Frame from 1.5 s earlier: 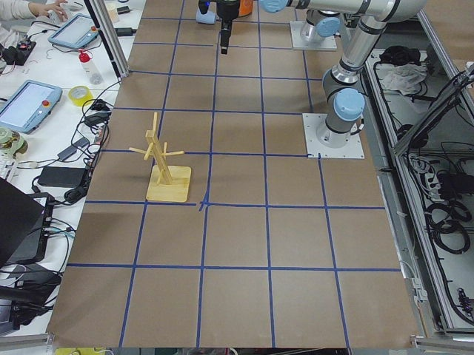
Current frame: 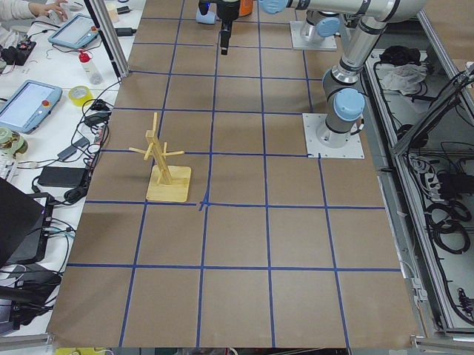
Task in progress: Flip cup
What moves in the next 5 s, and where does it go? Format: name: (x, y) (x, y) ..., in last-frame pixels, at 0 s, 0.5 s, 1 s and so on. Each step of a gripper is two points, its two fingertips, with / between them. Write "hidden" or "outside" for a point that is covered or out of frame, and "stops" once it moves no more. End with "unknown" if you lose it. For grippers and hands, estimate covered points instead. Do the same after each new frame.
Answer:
light blue cup: (206, 17) (206, 17) (206, 17) (206, 17) (206, 17) (205, 22) (202, 29) (200, 37) (201, 52) (203, 66) (206, 74)
left gripper: outside outside (205, 15)/(206, 7) (205, 17)/(206, 9) (205, 20)/(206, 12) (205, 26)/(204, 18) (205, 34)/(202, 26) (205, 41)/(199, 34) (208, 54)/(197, 49) (212, 65)/(196, 63) (214, 73)/(198, 72)

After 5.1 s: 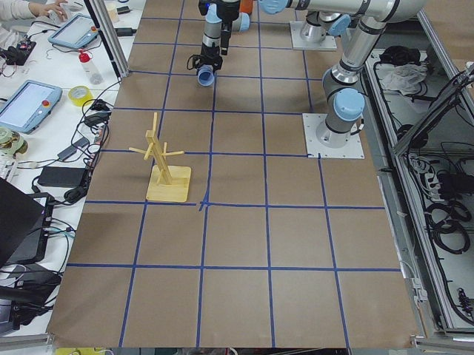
right gripper: (224, 55)/(224, 52) (224, 56)/(224, 53) (224, 58)/(224, 55) (221, 62)/(221, 59) (216, 68)/(216, 64) (211, 74)/(211, 70) (209, 77)/(209, 74) (207, 81)/(207, 77) (207, 83)/(207, 79) (205, 81)/(205, 78) (203, 80)/(203, 78)

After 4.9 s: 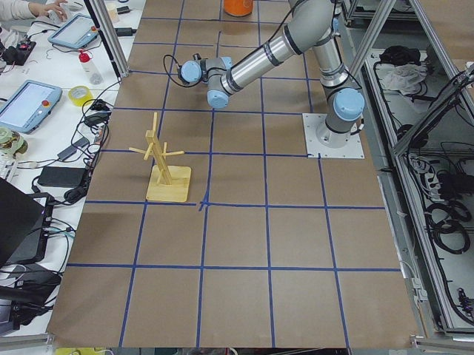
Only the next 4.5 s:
light blue cup: hidden hidden hidden (176, 103) (172, 119) stops
right gripper: (204, 79)/(204, 77) (195, 85)/(195, 83) (185, 92)/(185, 88) (177, 101)/(177, 97) (172, 116)/(172, 112) (171, 118)/(172, 113) (180, 99)/(181, 94) (191, 76)/(192, 71) (206, 51)/(207, 48) (218, 47)/(219, 44)

